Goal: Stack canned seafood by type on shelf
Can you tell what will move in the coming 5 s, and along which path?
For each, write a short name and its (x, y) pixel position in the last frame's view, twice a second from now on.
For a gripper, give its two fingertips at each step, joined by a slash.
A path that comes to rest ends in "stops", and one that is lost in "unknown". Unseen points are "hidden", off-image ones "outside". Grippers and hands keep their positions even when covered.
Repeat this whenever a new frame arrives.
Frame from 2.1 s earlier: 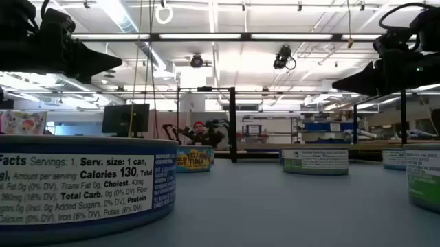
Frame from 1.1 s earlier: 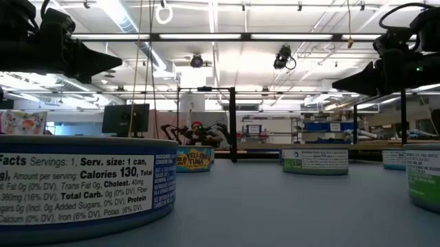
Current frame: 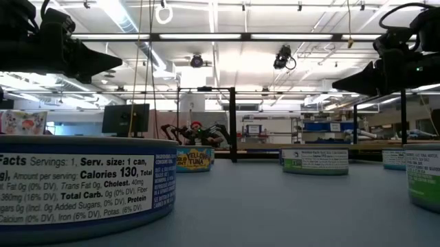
robot's left gripper: (121, 62)/(120, 62) (121, 62)/(120, 62) (121, 61)/(120, 61) (121, 62)/(120, 61) (121, 64)/(120, 63) (120, 69)/(120, 69) (118, 69)/(118, 68) (119, 65)/(118, 65) (120, 61)/(119, 61) (123, 71)/(123, 70) (127, 73)/(126, 72)
robot's right gripper: (332, 87)/(332, 87) (332, 87)/(332, 87) (332, 87)/(332, 87) (331, 82)/(331, 82) (331, 64)/(331, 64) (334, 46)/(334, 47) (328, 28)/(328, 29) (303, 17)/(303, 18) (271, 39)/(271, 39) (249, 31)/(249, 31) (223, 35)/(223, 36)

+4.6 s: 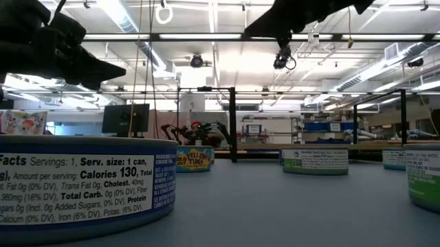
robot's left gripper: (124, 71)/(123, 70) (127, 73)/(127, 72) (130, 72)/(129, 71) (131, 73)/(130, 73) (129, 79)/(128, 78) (129, 80)/(128, 79) (129, 83)/(129, 83) stops
robot's right gripper: (245, 33)/(245, 33) (218, 41)/(218, 42) (203, 85)/(202, 87) (199, 122)/(196, 121) (208, 143)/(203, 139) (211, 153)/(204, 148) (206, 154)/(204, 150) (192, 116)/(194, 117) (209, 139)/(205, 136) (212, 151)/(207, 148) (209, 149)/(208, 148)

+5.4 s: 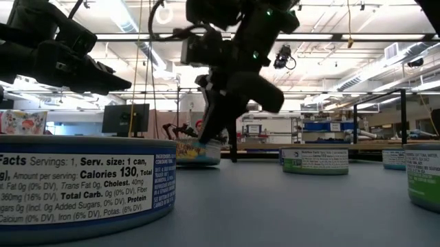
teal and yellow tuna can: (197, 152) (187, 124) (211, 110) (234, 97) (274, 121) (230, 139) (218, 143) (219, 143) (219, 143) (219, 139) (216, 116)
robot's right gripper: (203, 138)/(203, 138) (196, 102)/(196, 102) (209, 87)/(209, 87) (242, 73)/(242, 73) (274, 76)/(274, 76) (264, 93)/(263, 92) (226, 96)/(222, 93) (219, 117)/(214, 111) (222, 124)/(216, 121) (227, 135)/(222, 133) (209, 104)/(205, 100)

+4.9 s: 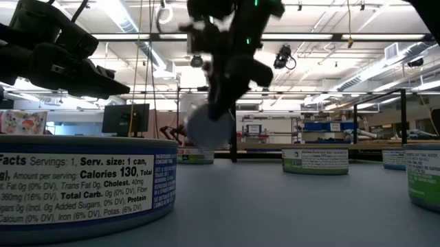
teal and yellow tuna can: (209, 126) (243, 76) (281, 98) (319, 120) (337, 130) (340, 132) (340, 132) (309, 133) (293, 133) (285, 133) (294, 134)
robot's right gripper: (213, 115)/(208, 112) (250, 76)/(249, 68) (315, 99)/(315, 90) (331, 126)/(331, 118) (336, 129)/(336, 122) (339, 133)/(340, 127) (340, 134)/(340, 128) (306, 132)/(307, 126) (294, 131)/(295, 125) (286, 129)/(287, 124) (293, 132)/(294, 126)

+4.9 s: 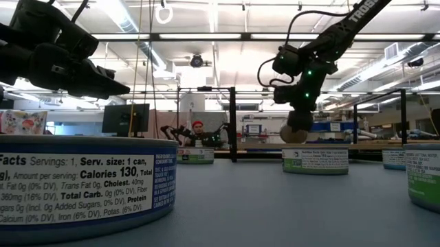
robot's left gripper: (128, 90)/(127, 90) (127, 91)/(126, 90) (127, 91)/(126, 90) (128, 91)/(127, 91) (130, 78)/(130, 78) (127, 50)/(125, 49) (127, 49)/(125, 47) (90, 63)/(88, 62) outside outside outside
robot's right gripper: (293, 131)/(294, 126) (298, 140)/(299, 131) (296, 132)/(298, 126) (287, 112)/(288, 112) (264, 97)/(264, 97) (268, 70)/(268, 70) (281, 49)/(281, 50) (280, 50)/(280, 51) (282, 49)/(282, 49) (278, 53)/(278, 54) (278, 58)/(278, 59)

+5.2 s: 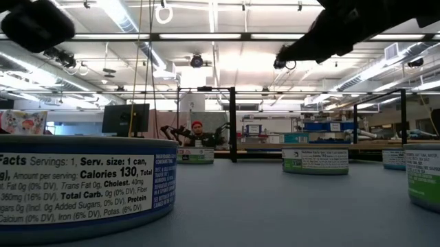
green and white tuna can: (315, 161) (315, 161) (315, 161) (315, 161) (305, 161) (259, 162) (225, 164) stops
robot's left gripper: outside (63, 25)/(63, 25) (84, 48)/(84, 48) (80, 62)/(79, 61) (107, 67)/(107, 67) (136, 89)/(136, 89) (162, 91)/(162, 91) (170, 107)/(170, 107) (175, 105)/(168, 106) (189, 113)/(175, 117) (202, 143)/(187, 151)
robot's right gripper: (280, 59)/(279, 59) (297, 87)/(297, 87) (309, 105)/(309, 105) (319, 125)/(319, 125) (331, 169)/(331, 169) (285, 157)/(285, 157) (240, 141)/(240, 141) (277, 95)/(277, 96) (288, 78)/(288, 78) stops

